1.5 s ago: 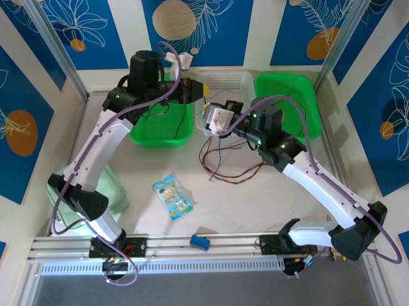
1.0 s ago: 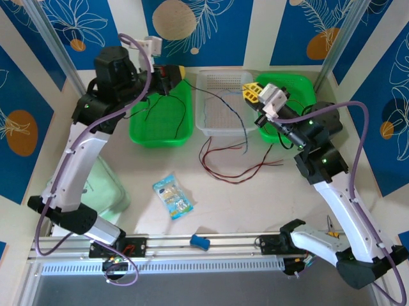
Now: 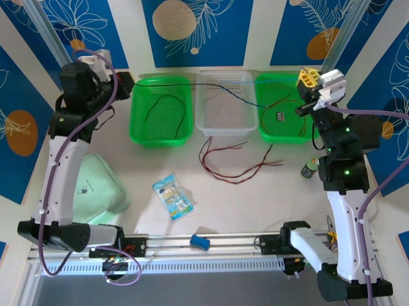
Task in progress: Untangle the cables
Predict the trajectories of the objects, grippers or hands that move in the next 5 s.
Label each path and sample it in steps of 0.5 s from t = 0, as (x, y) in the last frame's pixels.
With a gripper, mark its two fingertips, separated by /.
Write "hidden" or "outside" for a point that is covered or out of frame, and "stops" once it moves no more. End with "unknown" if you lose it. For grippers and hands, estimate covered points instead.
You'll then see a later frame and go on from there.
black wire: (201, 86) (185, 89) (169, 92) (130, 99) (101, 98) (125, 75) (99, 67) (134, 71) (159, 102) (169, 115) (175, 114)
blue wire: (251, 89) (270, 88) (290, 88) (316, 96) (319, 108) (332, 112) (314, 111) (326, 111) (313, 111) (283, 113) (265, 105)
robot's left gripper: (130, 76)/(131, 76) (103, 80)/(103, 80) (78, 81)/(79, 81) (62, 84)/(63, 84) (60, 79)/(61, 78) (46, 30)/(46, 30) (67, 18)/(68, 18) (87, 22)/(88, 22) (128, 70)/(129, 69) (154, 102)/(154, 102) (152, 115)/(166, 110)
robot's right gripper: (305, 69)/(305, 69) (339, 68)/(340, 68) (358, 71)/(358, 71) (373, 77)/(374, 77) (370, 76)/(370, 76) (361, 76)/(361, 76) (358, 76)/(358, 76) (357, 78)/(357, 78) (342, 78)/(342, 79) (311, 74)/(311, 74) (276, 67)/(276, 67)

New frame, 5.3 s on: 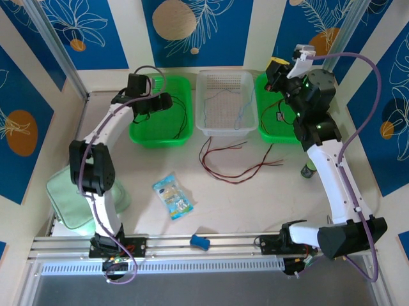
blue wire: (251, 97) (253, 96) (250, 96) (249, 96) (252, 96) (252, 96) (252, 96) (254, 96) (258, 95) (261, 95) (254, 89)
robot's left gripper: (153, 107)/(169, 103) (191, 88)/(204, 91) (216, 109)/(226, 116) (235, 115)/(240, 121) (237, 115)/(242, 120) (243, 114)/(248, 119) (242, 112)/(248, 119) (244, 115)/(246, 116) (244, 114)/(245, 115) (231, 119)/(231, 120) (226, 132)/(227, 132)
robot's right gripper: (272, 60)/(272, 60) (268, 55)/(268, 55) (268, 52)/(268, 52) (266, 53)/(266, 53) (269, 53)/(269, 53) (269, 51)/(270, 51) (269, 52)/(269, 52) (269, 52)/(270, 52) (271, 51)/(272, 51) (288, 51)/(289, 51) (298, 48)/(298, 48)

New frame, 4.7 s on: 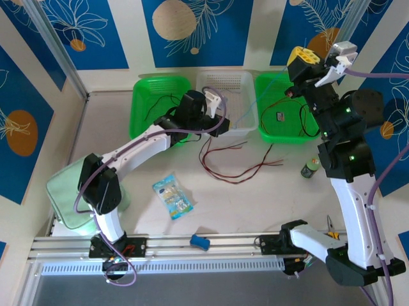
blue wire: (263, 95) (248, 85) (234, 75) (228, 89) (225, 105) (228, 105) (230, 106) stops
robot's left gripper: (229, 124)/(230, 124) (223, 129)/(229, 131) (191, 114)/(205, 113) (179, 115)/(194, 115) (176, 124)/(191, 123) (173, 130)/(188, 129) (172, 141)/(188, 140) (177, 146)/(192, 145) (181, 147)/(197, 146) stops
robot's right gripper: (297, 49)/(298, 49) (289, 44)/(289, 44) (255, 15)/(256, 15) (236, 38)/(237, 38) (229, 91)/(237, 93) (232, 84)/(252, 90) (241, 107)/(255, 111) (233, 131)/(240, 135) (230, 133)/(235, 136) (229, 131)/(232, 133) (229, 131)/(231, 132)

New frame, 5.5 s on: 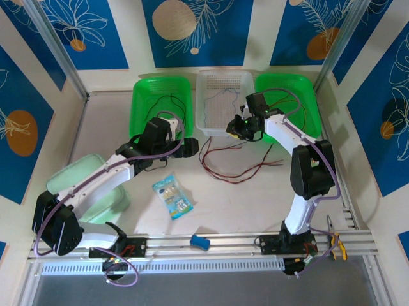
robot's left gripper: (182, 147)/(197, 146) (182, 147)/(198, 146) (182, 147)/(198, 146) (182, 147)/(198, 146) (182, 147)/(198, 146) (182, 147)/(198, 146) (182, 147)/(198, 146) (180, 152)/(195, 151) (172, 161)/(188, 159) (160, 165)/(175, 162) (160, 165)/(175, 162)
robot's right gripper: (229, 132)/(232, 134) (229, 132)/(234, 134) (228, 135)/(232, 136) (229, 135)/(230, 136) (231, 126)/(231, 126) (229, 115)/(229, 115) (227, 113)/(236, 117) (229, 128)/(237, 129) (212, 159)/(215, 158) (196, 157)/(201, 155) (198, 158)/(202, 157)

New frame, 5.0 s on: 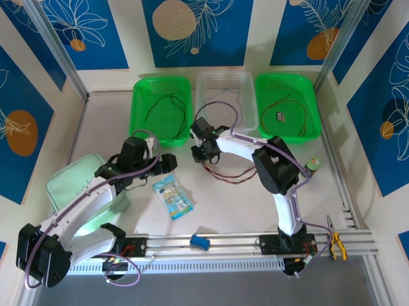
red and black twisted cable with split end: (230, 166) (230, 166) (231, 167) (227, 165) (225, 150) (226, 137) (224, 136) (221, 134) (217, 127) (218, 126) (219, 124)
robot's left gripper: (160, 165)/(175, 162) (160, 165)/(175, 161) (159, 165)/(174, 161) (155, 150)/(171, 146) (163, 143)/(176, 138) (177, 123)/(190, 122) (208, 113)/(218, 115) (218, 107)/(219, 107) (216, 99)/(216, 99) stops
robot's right gripper: (198, 158)/(202, 157) (199, 160)/(202, 159) (201, 160)/(202, 159) (205, 154)/(205, 154) (215, 136)/(215, 136) (224, 121)/(224, 121) (219, 125)/(219, 125) (219, 124)/(220, 123) (218, 140)/(224, 129) (199, 148)/(204, 135) (206, 132)/(213, 120)

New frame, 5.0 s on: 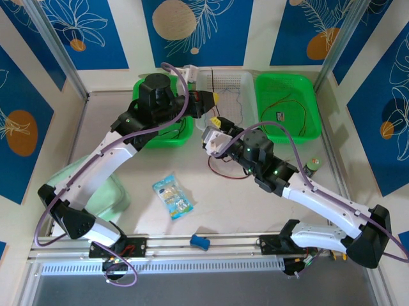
red and black twisted cable with split end: (219, 124) (222, 122) (227, 119) (228, 119) (229, 116) (229, 115) (228, 114) (233, 115) (238, 117) (241, 119) (244, 120)
robot's left gripper: (217, 97)/(217, 97) (219, 97)/(219, 97) (225, 92)/(225, 92) (227, 91)/(227, 91) (231, 89)/(231, 90) (231, 85)/(231, 85) (228, 85)/(228, 85) (233, 88)/(233, 88) (237, 90)/(238, 90) (238, 91)/(238, 91) (240, 93)/(240, 93)
robot's right gripper: (206, 132)/(213, 120) (215, 126)/(222, 114) (223, 131)/(228, 121) (222, 128)/(227, 119) (209, 126)/(214, 114) (204, 112)/(206, 103) (212, 118)/(214, 108) (228, 114)/(231, 104) (233, 108)/(235, 100) (234, 109)/(236, 102) (239, 102)/(241, 97)

